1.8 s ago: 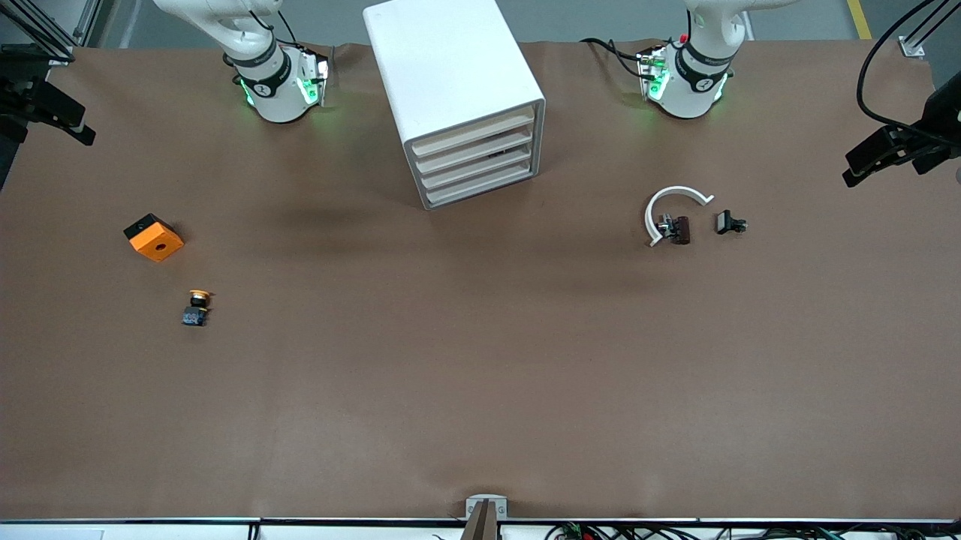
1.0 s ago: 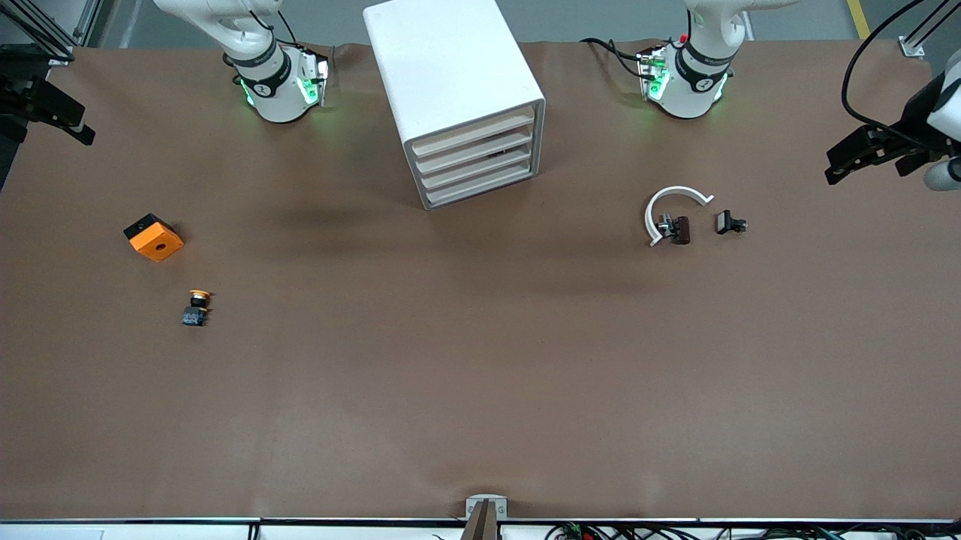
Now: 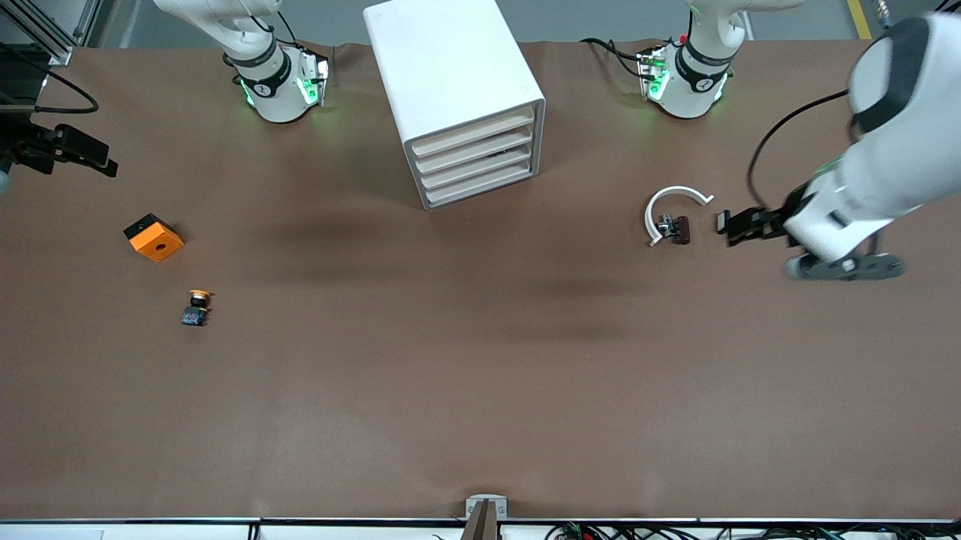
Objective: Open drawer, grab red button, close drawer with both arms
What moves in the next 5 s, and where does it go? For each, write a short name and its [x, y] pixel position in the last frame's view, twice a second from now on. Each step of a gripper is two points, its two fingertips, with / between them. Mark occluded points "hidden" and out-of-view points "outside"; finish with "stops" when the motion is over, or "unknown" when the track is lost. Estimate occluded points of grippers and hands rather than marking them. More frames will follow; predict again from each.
robot's left gripper: [729, 242]/[784, 242] [646, 271]/[693, 258] [580, 268]/[612, 235] [546, 254]/[559, 214] [534, 207]/[534, 166] [510, 204]/[507, 168] [492, 202]/[489, 169] [478, 199]/[476, 169] [469, 186]/[467, 157] [462, 172]/[460, 144] [462, 153]/[461, 147]
robot's right gripper: [55, 169]/[115, 171] [51, 172]/[111, 173] [64, 185]/[122, 186] [79, 202]/[135, 202] [77, 205]/[131, 206] stops

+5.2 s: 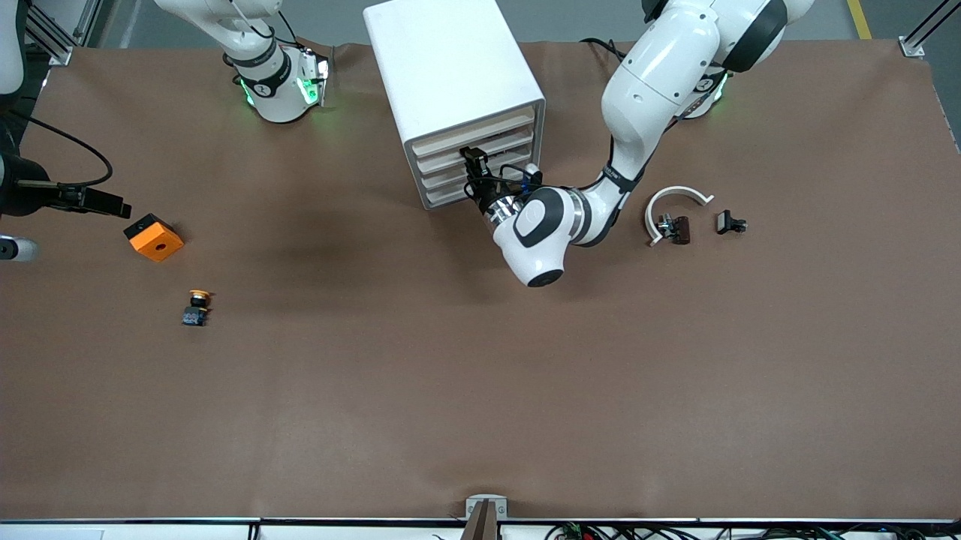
white drawer: [463, 120] [468, 133] [476, 152] [480, 163] stops
red push button: hidden [508, 138] [515, 157] [518, 169] [520, 177] stops
robot's left gripper: [462, 151]/[462, 147] [470, 165]/[469, 161] [479, 186]/[479, 183] [485, 201]/[485, 197] [502, 242]/[503, 213] [549, 263]/[556, 223] [592, 264]/[607, 213] [667, 267]/[693, 219] [689, 257]/[725, 215] [680, 244]/[727, 212] [713, 245]/[767, 219]
robot's right gripper: [74, 206]/[128, 212] [75, 206]/[128, 212] [78, 204]/[131, 214] [99, 200]/[148, 220] [182, 186]/[226, 218] [308, 172]/[339, 213] [418, 173]/[439, 215] [478, 164]/[498, 202] [497, 168]/[515, 205] [500, 168]/[519, 204] [505, 164]/[524, 197]

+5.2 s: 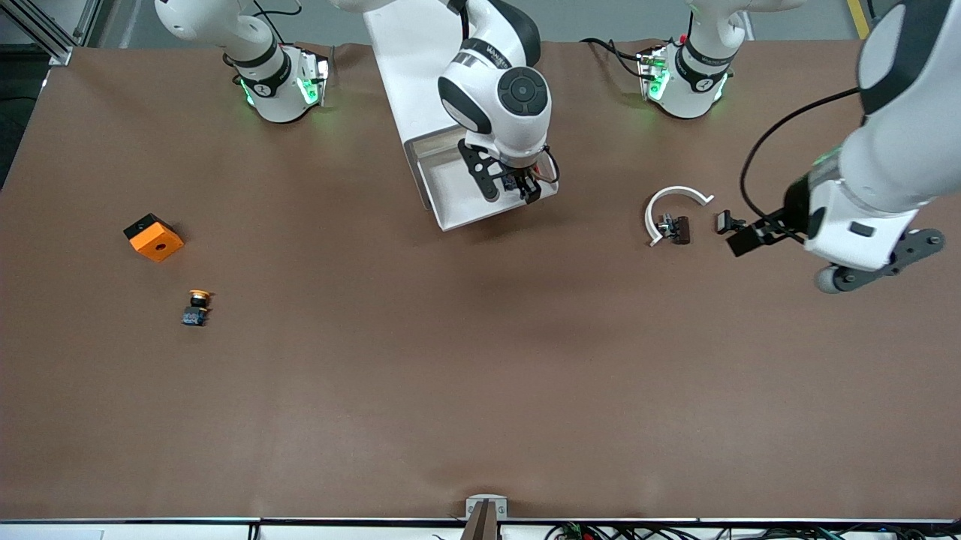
white drawer: [482, 170] [482, 170] [482, 170] [482, 170] [482, 170] [482, 170] [479, 162] [470, 140] [463, 121] stops
red push button: [520, 177] [520, 177] [519, 181] [513, 186] [443, 207] [373, 227] [312, 253] [272, 278] [248, 290] [224, 298] [229, 303]
robot's left gripper: [735, 248]/[790, 223] [739, 258]/[794, 236] [667, 279]/[719, 266] [608, 286]/[655, 279] [560, 273]/[602, 265] [510, 244]/[551, 239] [490, 224]/[530, 219] [472, 192]/[511, 183] [460, 169]/[497, 158] [460, 185]/[495, 168] [515, 259]/[546, 230]
robot's right gripper: [508, 162]/[526, 193] [511, 167]/[524, 188] [516, 170]/[526, 186] [507, 180]/[521, 195] [446, 200]/[467, 207] [366, 223]/[389, 225] [302, 255]/[325, 255] [265, 273]/[286, 273] [242, 289]/[262, 289] [217, 296]/[236, 299] [228, 302]/[246, 304]

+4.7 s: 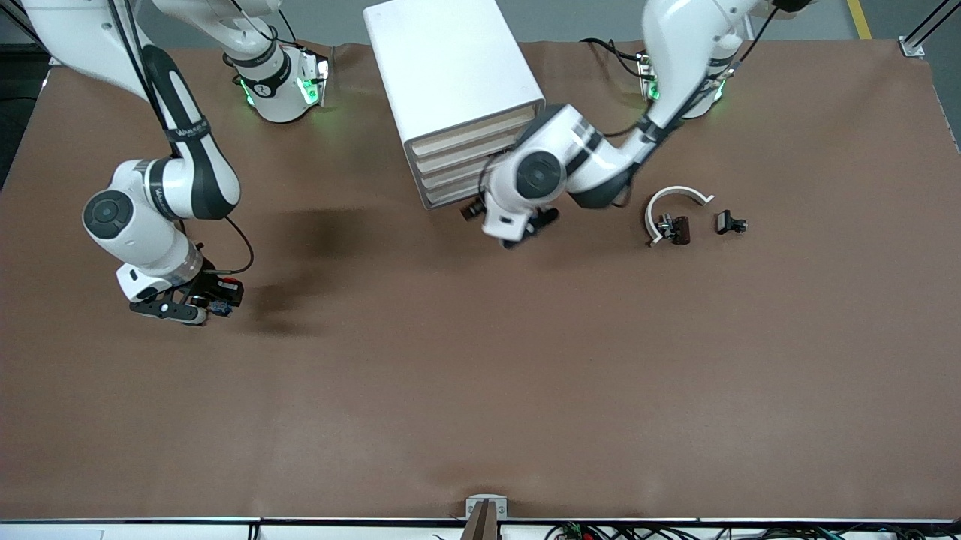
red push button: [222, 301] [233, 304] [241, 306] stops
robot's left gripper: [473, 210]/[506, 188] [558, 278]/[589, 247] [658, 314]/[694, 287] [743, 317]/[792, 298] [790, 271]/[851, 256] [801, 229]/[866, 217] [792, 185]/[857, 175] [788, 164]/[851, 157] [790, 160]/[854, 155] [789, 162]/[852, 156] [785, 166]/[848, 161]
robot's right gripper: [219, 300]/[237, 303] [231, 301]/[249, 304] [235, 301]/[252, 304] [239, 305]/[256, 307] [239, 306]/[256, 308] [239, 308]/[256, 310] [231, 308]/[263, 312] [220, 306]/[259, 309] [172, 281]/[217, 281] [118, 239]/[168, 238] [90, 220]/[144, 218]

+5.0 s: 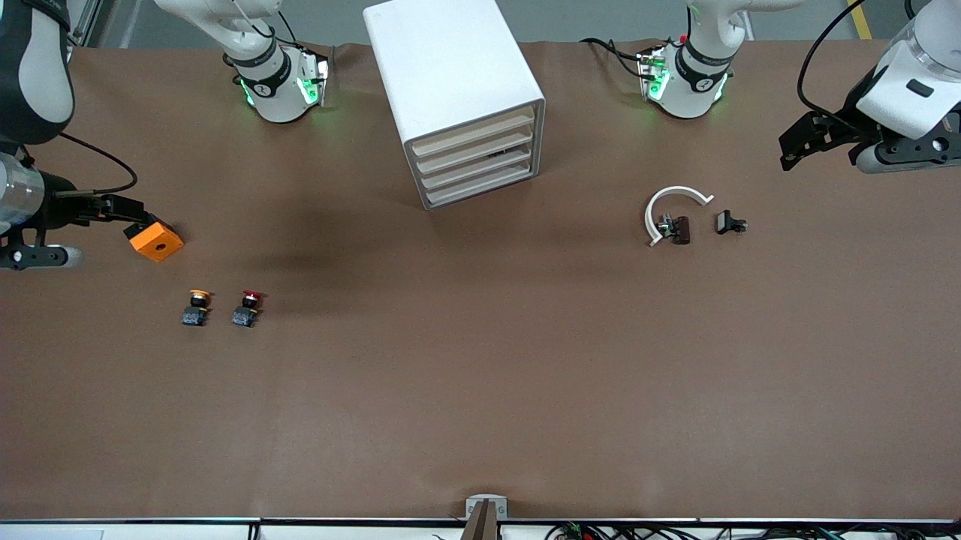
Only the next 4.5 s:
robot's left gripper: [785, 166]/[848, 161] [789, 167]/[851, 161] [796, 179]/[859, 172] [794, 188]/[856, 181] [795, 188]/[856, 182] [798, 190]/[859, 183] [802, 190]/[864, 183] [812, 180]/[877, 172] [812, 178]/[877, 171] [815, 172]/[880, 165]
robot's right gripper: [91, 221]/[145, 219] [69, 212]/[126, 210] [32, 194]/[95, 193] [21, 175]/[87, 174] [20, 165]/[86, 164] [12, 147]/[79, 145] [26, 129]/[93, 132] [31, 128]/[94, 130] [27, 133]/[91, 135] [23, 131]/[87, 133]

